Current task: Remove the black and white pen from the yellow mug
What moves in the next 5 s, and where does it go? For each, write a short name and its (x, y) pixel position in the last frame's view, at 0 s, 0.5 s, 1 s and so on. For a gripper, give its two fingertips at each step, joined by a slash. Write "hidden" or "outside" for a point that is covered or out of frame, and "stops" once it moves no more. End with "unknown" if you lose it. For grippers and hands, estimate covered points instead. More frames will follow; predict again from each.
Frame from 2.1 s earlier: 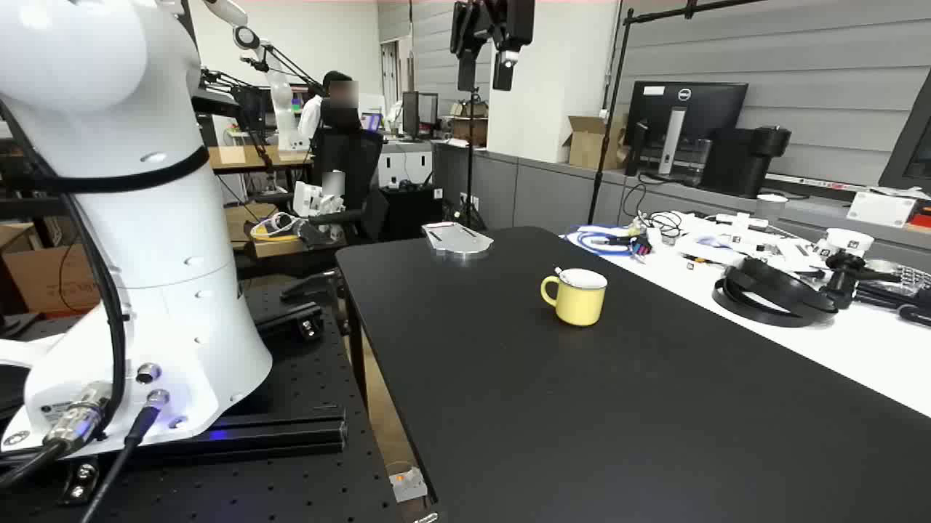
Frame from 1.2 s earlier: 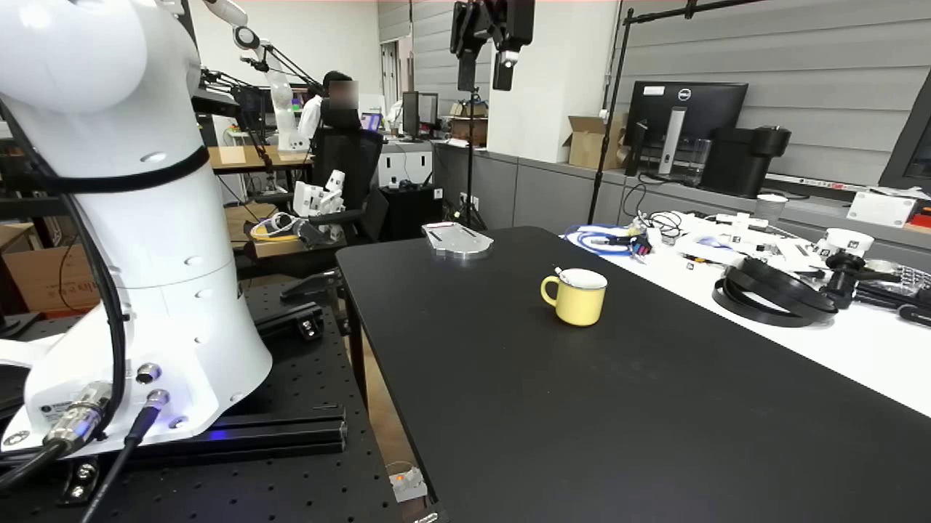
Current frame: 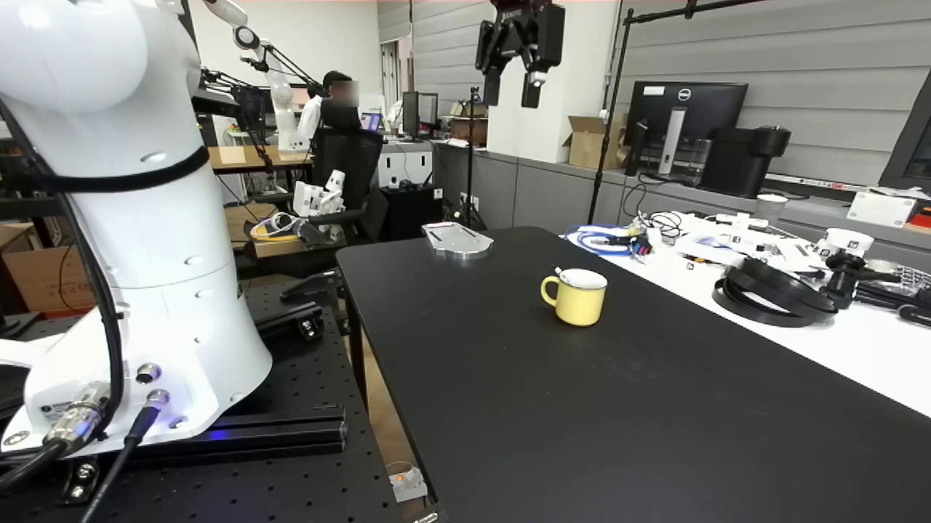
gripper: (532, 107)/(495, 105) (598, 124)/(556, 120) (629, 146)/(589, 146) (606, 166)/(573, 168) (585, 193)/(554, 191) (580, 204)/(549, 201) (581, 204)/(550, 201) (579, 212)/(548, 208) (571, 222)/(542, 215) (572, 239)/(543, 232) (575, 253)/(546, 245)

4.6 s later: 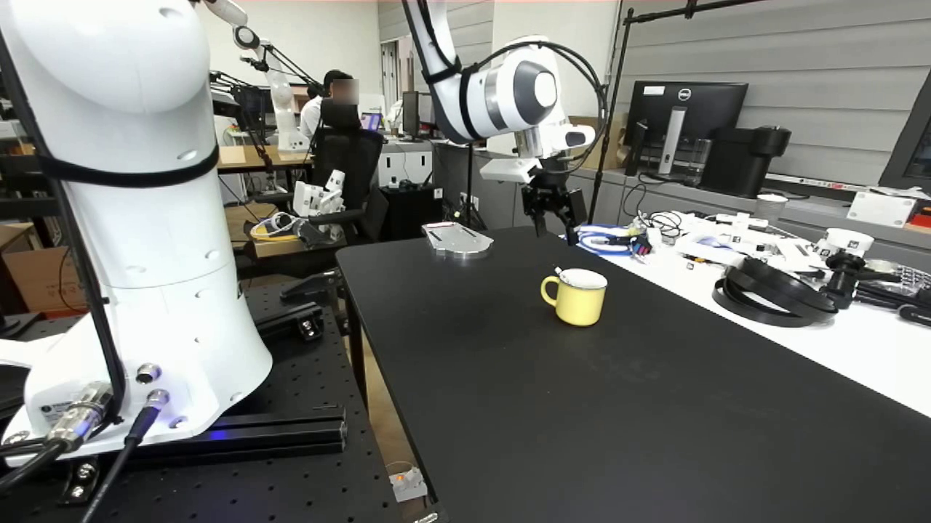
black and white pen: (576, 292) (576, 292) (576, 292) (576, 292) (576, 291) (577, 290) (590, 276) (607, 255) (618, 251) (603, 282) (587, 313)
gripper: (574, 243)/(544, 235) (575, 256)/(546, 247) (573, 263)/(545, 254) (568, 267)/(550, 262) (561, 269)/(557, 268) (565, 268)/(564, 267) (589, 249)/(588, 248) (613, 225)/(612, 224) (637, 208)/(636, 207) (632, 231)/(630, 230) (614, 275)/(612, 274)

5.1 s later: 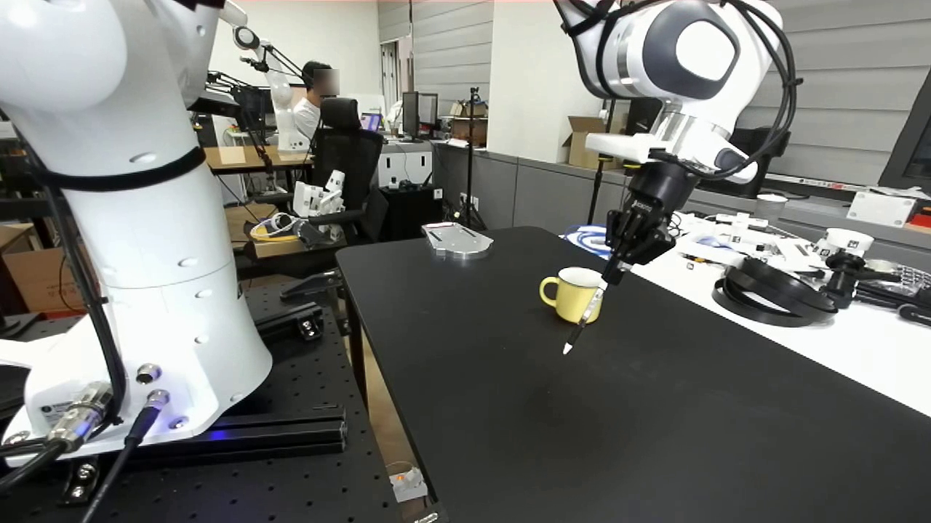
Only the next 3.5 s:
black and white pen: (585, 317) (579, 342) (575, 363) (586, 364) (579, 367) (572, 370) (572, 378) (572, 385)
gripper: (613, 282)/(611, 280) (602, 326)/(601, 324) (617, 343)/(615, 341) (630, 345)/(628, 343) (623, 352)/(621, 350) (614, 357)/(612, 355) (620, 362)/(606, 350) (637, 358)/(606, 332)

